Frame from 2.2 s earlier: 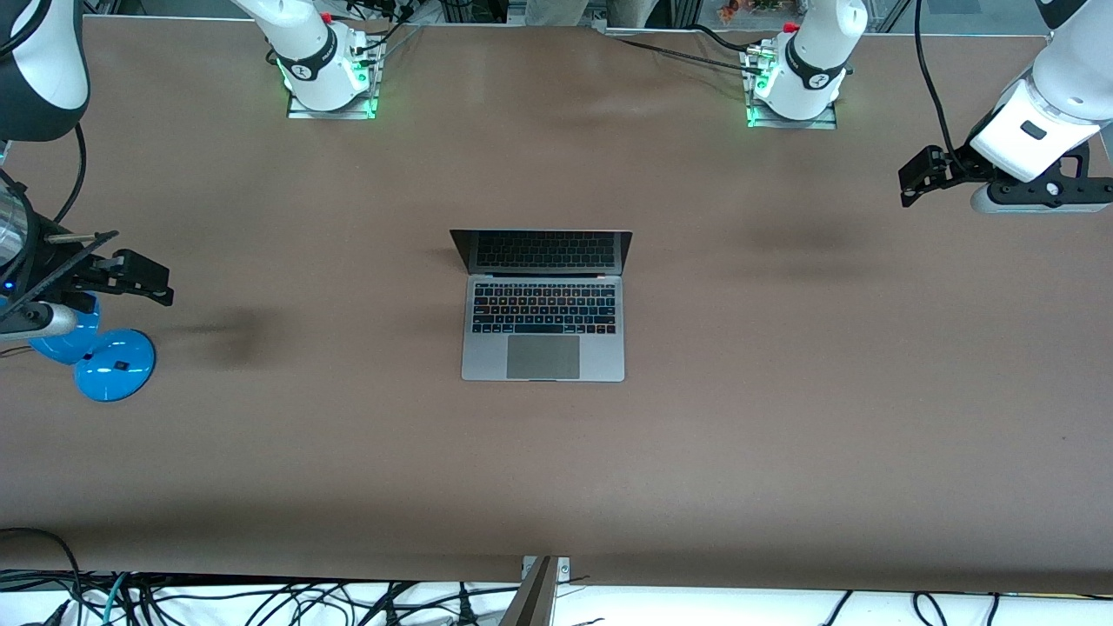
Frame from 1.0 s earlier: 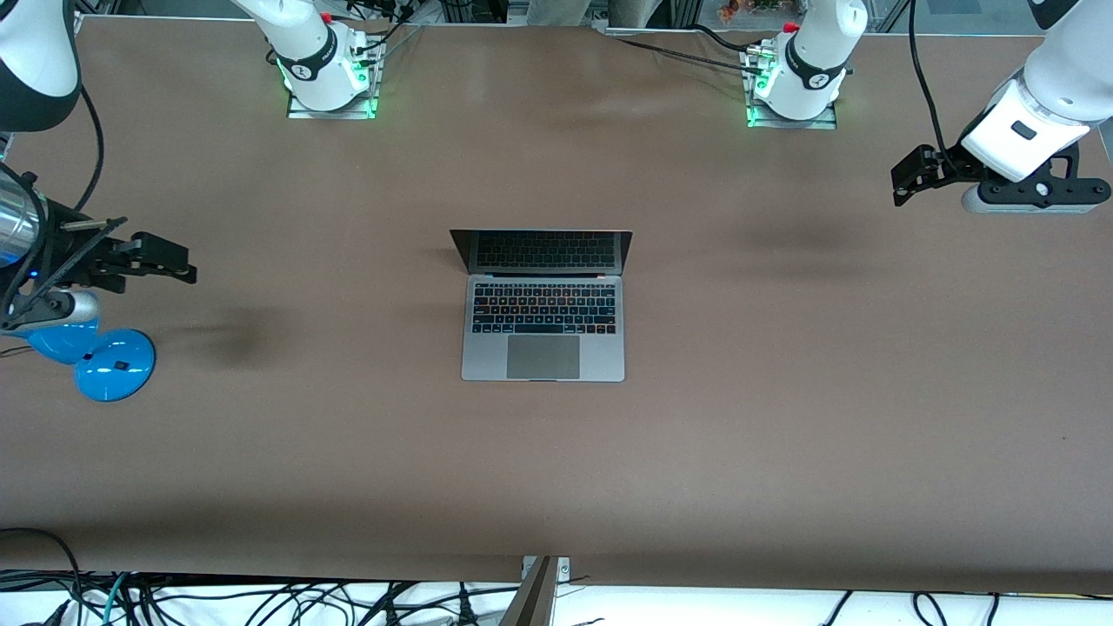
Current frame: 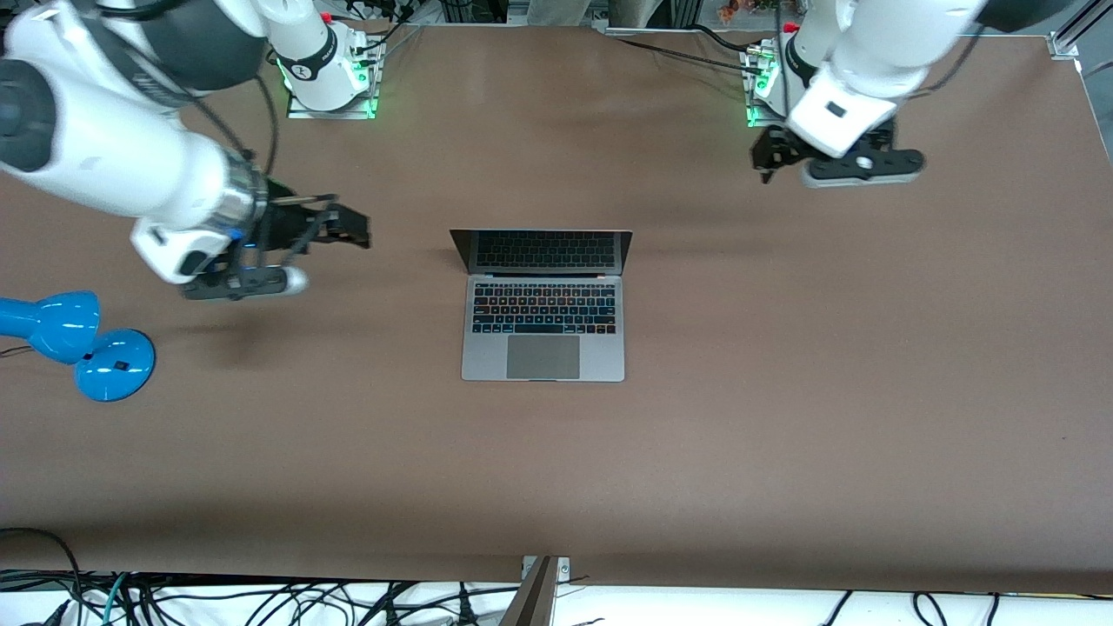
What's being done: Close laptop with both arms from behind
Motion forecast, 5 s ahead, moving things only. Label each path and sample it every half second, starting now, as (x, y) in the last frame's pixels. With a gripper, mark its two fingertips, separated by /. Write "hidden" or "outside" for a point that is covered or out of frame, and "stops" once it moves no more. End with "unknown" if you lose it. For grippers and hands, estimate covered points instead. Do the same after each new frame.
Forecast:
grey laptop: (543, 304) (543, 304) (543, 304) (543, 304) (543, 304) (543, 304) (543, 310) (543, 317) (543, 324) stops
robot's left gripper: (766, 180)/(829, 175) (681, 167)/(736, 159) (649, 185)/(701, 177) (614, 168)/(653, 162) (609, 171)/(611, 171) (604, 192)/(604, 192) (606, 218)/(606, 218) (608, 238)/(608, 238) (617, 255)/(618, 255) (610, 262)/(611, 262) (615, 277)/(615, 277)
robot's right gripper: (308, 248)/(366, 243) (372, 242)/(424, 240) (443, 233)/(456, 233) (478, 224)/(483, 224) (485, 217)/(488, 216) (487, 217)/(490, 217) (491, 233)/(494, 233) (492, 245)/(495, 245) (486, 269)/(489, 268) (486, 289)/(489, 289) (483, 303)/(486, 303)

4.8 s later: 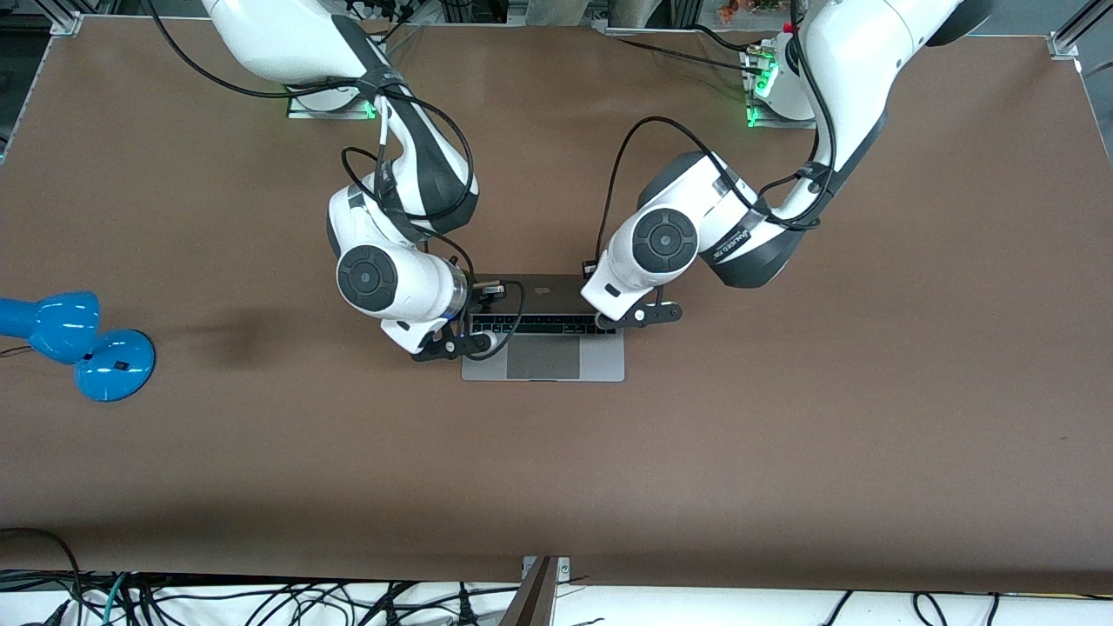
robot's left gripper: (614, 271)/(614, 271) (612, 285)/(612, 285) (614, 303)/(614, 303) (611, 309)/(611, 309) (611, 320)/(612, 320) (612, 328)/(613, 328) (612, 329)/(613, 329) (613, 330)/(617, 329) (620, 306)/(660, 306) (648, 254)/(707, 258) (761, 210)/(824, 216)
robot's right gripper: (484, 300)/(487, 299) (483, 305)/(486, 305) (481, 315)/(484, 314) (482, 326)/(484, 325) (483, 334)/(486, 334) (484, 342)/(487, 342) (484, 352)/(487, 351) (483, 353)/(488, 352) (418, 357)/(457, 346) (289, 342)/(348, 331) (174, 314)/(247, 307)

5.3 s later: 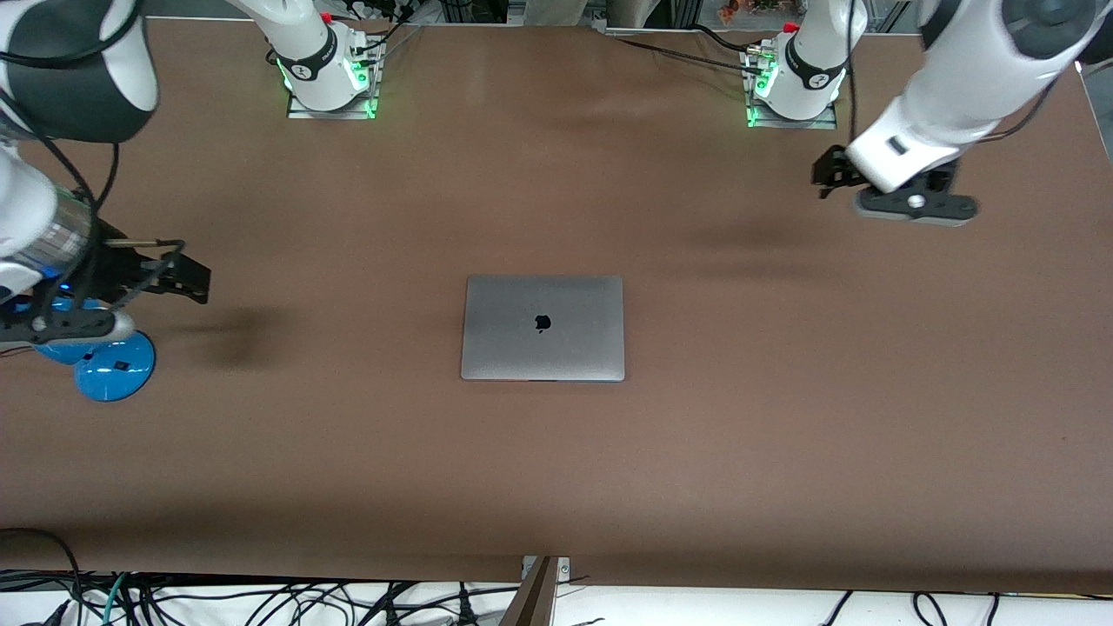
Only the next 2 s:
robot's left gripper: (823, 194)/(888, 200) (895, 183)/(964, 188) (909, 204)/(981, 204) (903, 206)/(976, 204) (919, 207)/(993, 205)
robot's right gripper: (127, 299)/(202, 297) (90, 286)/(166, 285) (97, 289)/(170, 288) (86, 270)/(158, 270) (66, 245)/(141, 246)

